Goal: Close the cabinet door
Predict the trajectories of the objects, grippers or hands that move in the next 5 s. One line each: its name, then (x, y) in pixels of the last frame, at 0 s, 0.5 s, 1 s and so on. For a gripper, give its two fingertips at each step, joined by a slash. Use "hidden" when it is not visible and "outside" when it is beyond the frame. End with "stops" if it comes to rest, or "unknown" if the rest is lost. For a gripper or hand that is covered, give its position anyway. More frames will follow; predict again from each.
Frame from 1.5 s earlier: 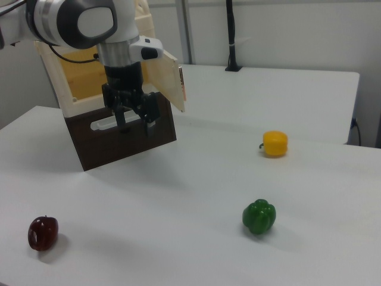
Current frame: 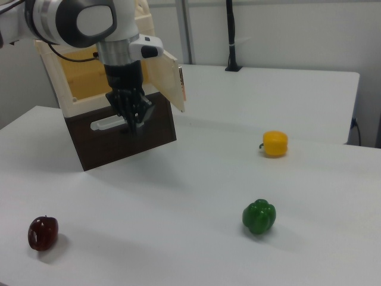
cream cabinet door with orange handle: (164, 72) (164, 72) (164, 72) (163, 72) (150, 74) (138, 76) (127, 76) (120, 74) (113, 71) (111, 70) (109, 68)
gripper: (140, 134)/(136, 133) (154, 124)/(153, 124) (189, 105)/(188, 105) (216, 93)/(216, 93) (200, 83)/(199, 83) (176, 98)/(176, 98) (142, 100)/(142, 100) (108, 97)/(108, 97) (90, 93)/(90, 93) (88, 88)/(87, 88) (87, 84)/(86, 84)

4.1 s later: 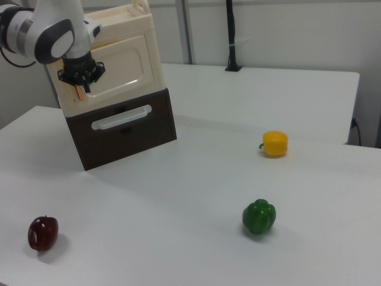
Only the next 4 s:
gripper: (88, 90)/(88, 91) (88, 89)/(88, 89) (87, 84)/(86, 84) (87, 86)/(86, 86) (105, 111)/(103, 111) (136, 132)/(128, 130) (153, 133)/(128, 124) (154, 134)/(130, 125) unknown

